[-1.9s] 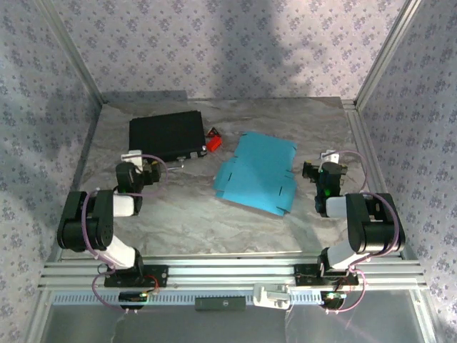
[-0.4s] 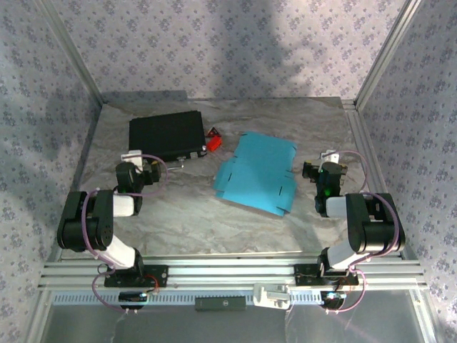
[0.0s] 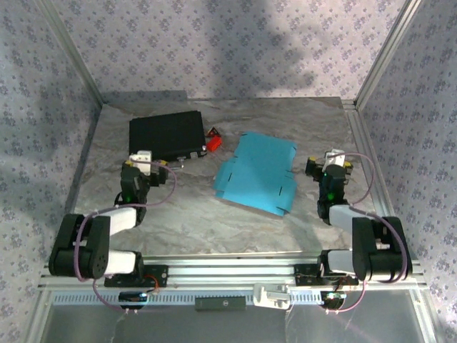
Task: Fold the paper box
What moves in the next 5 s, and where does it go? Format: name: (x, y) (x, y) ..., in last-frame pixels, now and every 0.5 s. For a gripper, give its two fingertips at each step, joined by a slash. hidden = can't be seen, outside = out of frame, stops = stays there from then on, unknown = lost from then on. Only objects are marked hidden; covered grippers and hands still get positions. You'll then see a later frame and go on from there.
blue and white paper box: (258, 173) (258, 173) (258, 173) (258, 173) (258, 173) (258, 167) (263, 156) (268, 150) (268, 151) (268, 151) (268, 140)
robot's left gripper: (136, 161)/(161, 162) (136, 129)/(162, 125) (199, 206)/(217, 205) (203, 205)/(219, 204) (199, 205)/(214, 204) (199, 205)/(214, 204) (198, 205)/(214, 204) (206, 182)/(221, 191) (214, 172)/(228, 186) (225, 160)/(236, 171) (232, 144)/(232, 145)
robot's right gripper: (315, 158)/(340, 162) (307, 121)/(333, 127) (251, 216)/(268, 219) (260, 202)/(267, 216) (255, 200)/(258, 215) (256, 196)/(256, 203) (261, 180)/(261, 180) (279, 151)/(279, 151) (279, 153)/(279, 153) (279, 151)/(279, 152) (285, 120)/(290, 139)

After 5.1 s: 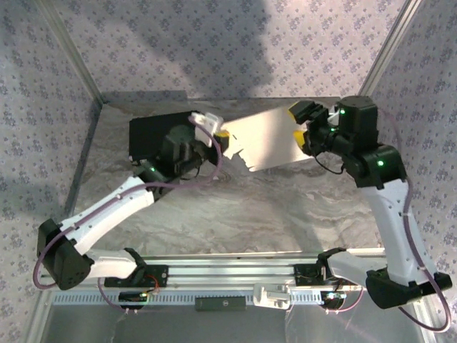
blue and white paper box: (268, 138) (253, 168) (251, 204) (248, 201) (247, 199) (244, 199) (245, 197) stops
robot's left gripper: (228, 136)/(229, 136) (220, 160)/(220, 160) (218, 181)/(218, 181) (217, 178)/(217, 178) (216, 177)/(216, 177) stops
robot's right gripper: (290, 112)/(295, 132) (282, 127)/(290, 145) (257, 152)/(265, 166) (246, 159)/(251, 172) (246, 160)/(248, 167) (248, 162)/(251, 174) (247, 152)/(248, 167) (242, 154)/(243, 165) (240, 156)/(241, 163) (241, 162)/(241, 162) (244, 158)/(245, 163)

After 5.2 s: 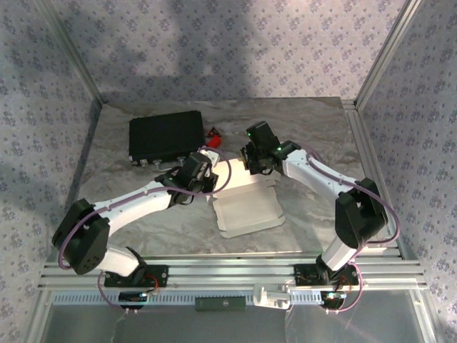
blue and white paper box: (245, 194) (244, 195) (251, 215) (249, 197) (249, 189) (249, 187) (249, 173) (250, 170) (250, 168) (249, 165) (246, 164)
robot's left gripper: (212, 176)/(212, 176) (211, 176)/(211, 176) (200, 167)/(211, 169) (204, 166)/(212, 165) (209, 159)/(217, 157) (218, 157)/(226, 156) (214, 146)/(224, 144) (218, 145)/(227, 143) (223, 150)/(233, 148) (213, 154)/(225, 148) (211, 145)/(218, 138)
robot's right gripper: (243, 156)/(245, 162) (243, 160)/(244, 162) (246, 173)/(246, 173) (250, 158)/(250, 158) (250, 152)/(250, 152) (250, 150)/(250, 150) (257, 138)/(257, 138) (259, 135)/(259, 135) stops

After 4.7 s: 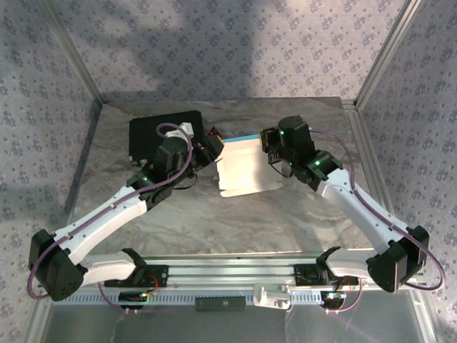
blue and white paper box: (248, 164) (246, 164) (248, 166) (251, 173) (253, 182) (254, 188) (250, 183) stops
robot's left gripper: (210, 149)/(221, 141) (212, 145)/(216, 142) (218, 153)/(222, 151) (221, 153)/(231, 150) (197, 188)/(204, 186) (193, 189)/(196, 189) (191, 187)/(195, 187) (201, 192)/(204, 192) (209, 196)/(212, 197) (214, 196)/(219, 199) (215, 191)/(223, 195)
robot's right gripper: (261, 135)/(261, 135) (261, 136)/(261, 136) (260, 139)/(260, 139) (258, 141)/(258, 141) (259, 145)/(259, 145) (254, 151)/(254, 152) (244, 152)/(244, 152) (242, 158)/(242, 158) stops

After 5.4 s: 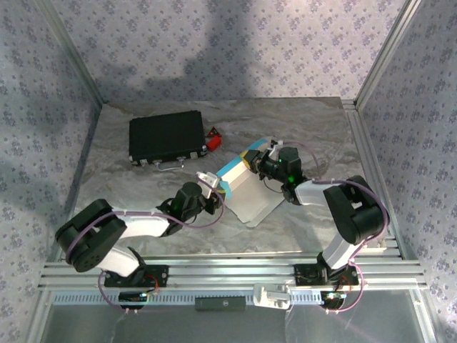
blue and white paper box: (252, 183) (251, 184) (251, 183) (251, 182) (251, 181) (251, 181) (248, 180) (241, 175) (233, 171) (236, 169) (240, 170)
robot's left gripper: (216, 187)/(224, 191) (216, 185)/(223, 189) (215, 181)/(222, 184) (215, 179)/(222, 181) (217, 175)/(221, 176) (215, 174)/(217, 174) (214, 172)/(215, 172) (211, 173)/(212, 172) (203, 173)/(204, 173) (198, 166)/(199, 166) (209, 156)/(210, 156)
robot's right gripper: (241, 155)/(241, 155) (241, 157)/(241, 157) (242, 155)/(242, 156) (241, 155)/(241, 155) (241, 154)/(241, 154) (243, 155)/(243, 155) (242, 155)/(242, 156) (240, 157)/(240, 157) (243, 161)/(243, 166) (272, 143)/(275, 154) (278, 129)/(284, 140)

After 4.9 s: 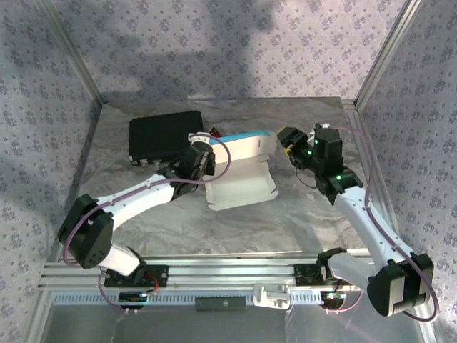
blue and white paper box: (240, 169) (242, 178) (243, 182) (244, 181) (244, 180) (245, 181) (245, 181) (245, 179) stops
robot's left gripper: (206, 155)/(206, 155) (211, 162)/(212, 162) (213, 162)/(213, 162) (213, 163)/(213, 163) (214, 162)/(215, 162) (213, 161)/(214, 162) (213, 161)/(214, 161) (214, 160)/(215, 160) (214, 160)/(215, 160) (213, 162)/(214, 162) (209, 159)/(210, 159)
robot's right gripper: (279, 133)/(284, 144) (272, 134)/(278, 145) (269, 140)/(276, 150) (265, 143)/(271, 153) (263, 144)/(266, 148) (269, 148)/(277, 158) (272, 177)/(280, 184) (269, 172)/(275, 177) (267, 163)/(273, 167) (258, 168)/(263, 171) (255, 167)/(261, 170)

